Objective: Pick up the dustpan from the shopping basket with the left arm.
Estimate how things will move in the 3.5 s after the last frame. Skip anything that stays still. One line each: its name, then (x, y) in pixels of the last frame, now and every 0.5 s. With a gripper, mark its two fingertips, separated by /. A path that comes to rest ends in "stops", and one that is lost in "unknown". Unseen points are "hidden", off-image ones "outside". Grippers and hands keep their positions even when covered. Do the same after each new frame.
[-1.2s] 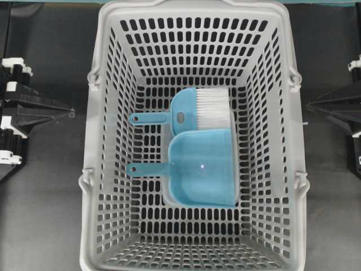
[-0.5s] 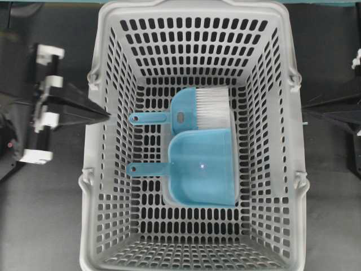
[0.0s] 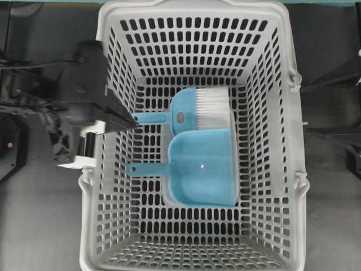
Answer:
blue plastic dustpan: (193, 168) (193, 168) (193, 168) (193, 168) (189, 165) (197, 142) (203, 128) (203, 127)
robot's left gripper: (140, 124)/(139, 128) (160, 124)/(158, 168) (157, 147)/(155, 187) (158, 159)/(157, 178) (157, 154)/(156, 170) (163, 125)/(162, 144) (165, 123)/(165, 141) (167, 121)/(166, 140)
robot's right gripper: (323, 133)/(321, 80) (326, 131)/(324, 79) (327, 131)/(325, 78) (329, 130)/(328, 77) (332, 131)/(330, 79) (340, 131)/(337, 79) stops

